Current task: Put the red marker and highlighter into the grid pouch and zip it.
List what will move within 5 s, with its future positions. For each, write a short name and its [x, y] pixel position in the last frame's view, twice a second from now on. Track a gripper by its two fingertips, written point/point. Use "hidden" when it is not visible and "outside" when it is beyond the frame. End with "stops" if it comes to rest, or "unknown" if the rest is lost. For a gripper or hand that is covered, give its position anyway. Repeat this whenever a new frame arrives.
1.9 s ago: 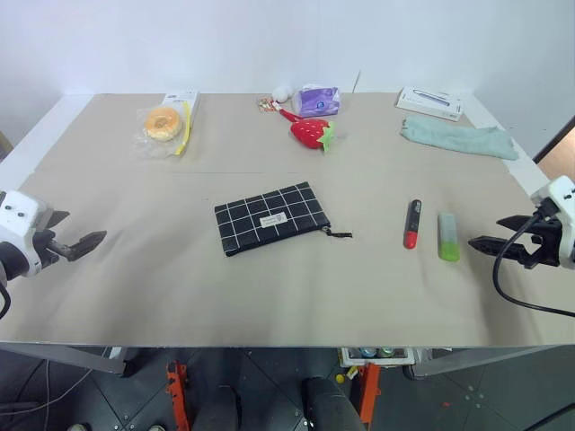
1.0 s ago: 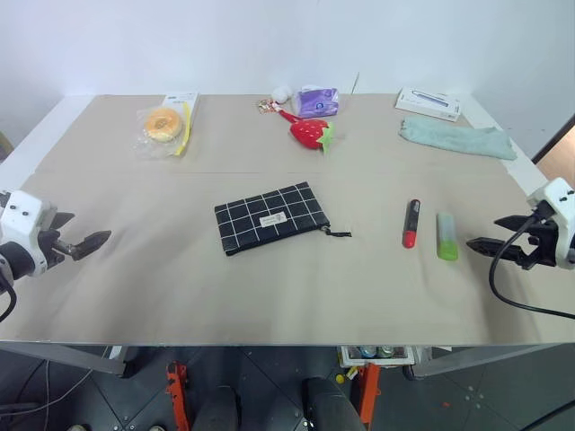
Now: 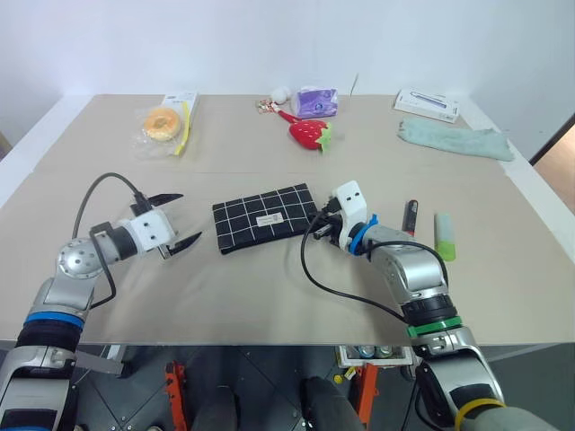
black grid pouch: [267, 218] [269, 221] [269, 220] [270, 219] [270, 217] [272, 218] [273, 219] [273, 216] [272, 212] [277, 224] [281, 225]
left gripper: [183, 195]/[202, 232] [217, 217]/[217, 251] [227, 222]/[227, 245] [238, 227]/[238, 239] [247, 230]/[247, 233] [250, 232]/[250, 236] stops
right gripper: [313, 216]/[309, 222] [313, 222]/[309, 225] [312, 222]/[309, 226] [312, 223]/[309, 227] [315, 225]/[312, 230] [322, 230]/[316, 236] [325, 234]/[322, 239] [297, 235]/[294, 240] [269, 237]/[266, 240] [280, 244]/[278, 248] [252, 243]/[249, 247]

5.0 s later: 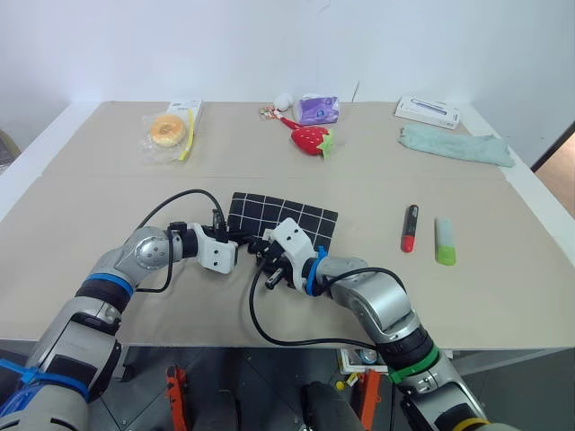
black grid pouch: [281, 225] [277, 222] [281, 227] [283, 224] [299, 216] [304, 213] [306, 213] [309, 217] [311, 217] [316, 216] [318, 219]
red and black marker: [411, 226] [411, 226] [411, 226] [411, 226] [411, 226] [402, 219] [383, 192] [362, 211] hidden hidden [338, 220]
left gripper: [253, 234]/[253, 238] [255, 233]/[255, 236] [256, 233]/[256, 237] [266, 239]/[266, 242] [277, 218]/[277, 221] [280, 212]/[280, 216] [281, 212]/[281, 216] [282, 214]/[282, 218] [284, 214]/[284, 217] stops
right gripper: [252, 243]/[249, 247] [276, 244]/[273, 248] [255, 241]/[252, 244] [334, 218]/[312, 249] [396, 223]/[374, 231] [405, 222]/[391, 226] [398, 195]/[389, 207] [382, 208]/[377, 221] [324, 212]/[321, 222] [340, 172]/[343, 218] [443, 219]/[419, 233]

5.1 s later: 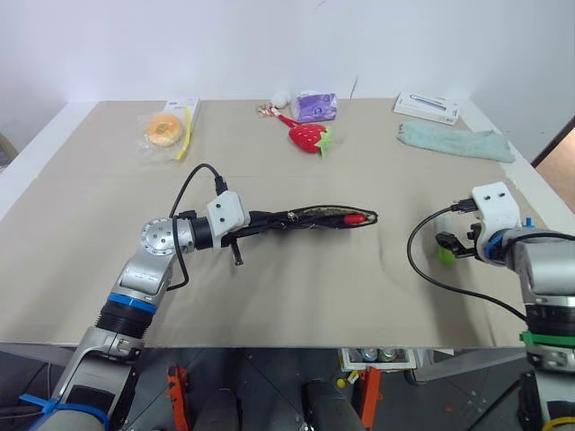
green highlighter: [446, 240] [445, 241] [410, 230] [376, 220] [355, 218] [353, 221] [351, 225] [345, 225] [335, 227] [325, 229] hidden
right gripper: [467, 233]/[436, 237] [453, 243]/[429, 245] [418, 230]/[403, 236] [382, 216]/[376, 227] [361, 212]/[358, 225] [360, 214]/[356, 229] [360, 217]/[354, 233] [349, 210]/[344, 235] [333, 200]/[328, 237] [316, 190]/[313, 240] [311, 197]/[310, 225]

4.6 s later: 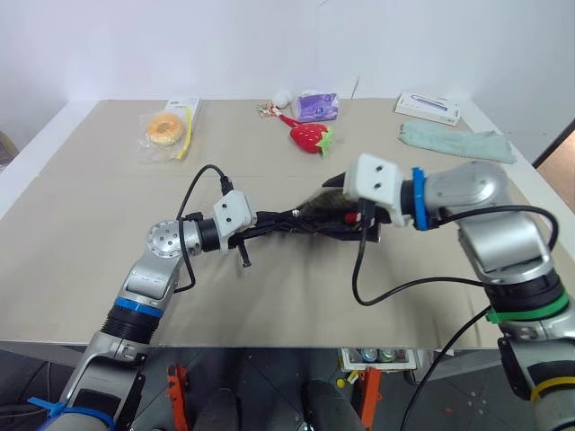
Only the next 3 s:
black grid pouch: [319, 220] [317, 222] [317, 222] [319, 217] [322, 219] [318, 234] [313, 244]
left gripper: [292, 215]/[292, 219] [292, 215]/[292, 219] [292, 215]/[292, 219] [292, 215]/[292, 219] [292, 215]/[292, 219] [284, 214]/[294, 240] [223, 196]/[246, 224]
right gripper: [322, 185]/[319, 232] [309, 200]/[307, 224] [311, 211]/[311, 216] [368, 203]/[368, 209] [402, 204]/[400, 210] [412, 185]/[395, 207] [430, 193]/[402, 218]

